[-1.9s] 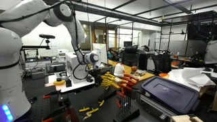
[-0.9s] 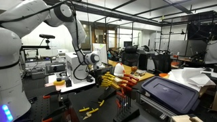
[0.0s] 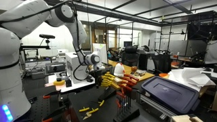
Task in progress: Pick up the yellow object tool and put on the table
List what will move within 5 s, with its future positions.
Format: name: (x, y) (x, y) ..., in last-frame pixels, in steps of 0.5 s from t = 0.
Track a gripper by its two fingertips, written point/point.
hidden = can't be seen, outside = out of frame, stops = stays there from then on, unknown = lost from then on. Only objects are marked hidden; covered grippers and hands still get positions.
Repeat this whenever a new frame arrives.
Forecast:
small yellow T-handle hex key: (106, 89) (106, 89) (106, 89) (106, 89) (106, 89) (106, 89) (106, 89) (106, 89) (106, 89) (106, 89) (105, 97)
gripper: (98, 88)/(100, 86) (98, 88)/(101, 86) (99, 88)/(101, 85) (99, 88)/(102, 85) (100, 88)/(103, 85) (101, 87)/(103, 86) (102, 87)/(102, 86) (102, 87)/(102, 86) (102, 86)/(102, 86) (101, 85)/(102, 85) (101, 83)/(101, 82)

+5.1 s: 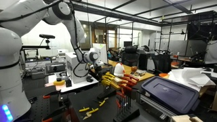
yellow T-handle hex key: (103, 83) (102, 81) (101, 80) (102, 80) (101, 83) (101, 88) (99, 95) (99, 98) (99, 99) (98, 101) (98, 102)
gripper: (101, 82)/(101, 82) (101, 80)/(101, 80) (98, 80)/(98, 80) (101, 80)/(100, 80) (102, 83)/(102, 83) (100, 88)/(99, 87) (98, 95)/(97, 93) (96, 98)/(96, 96) (95, 97)/(94, 95) (98, 99)/(97, 97) (99, 101)/(99, 96)

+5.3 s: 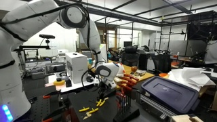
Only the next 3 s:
gripper: (99, 100)/(99, 94) (98, 98)/(98, 92) (104, 90)/(103, 87) (105, 84)/(105, 83) (107, 80)/(107, 79) (109, 78)/(109, 77) (109, 76)/(110, 75)

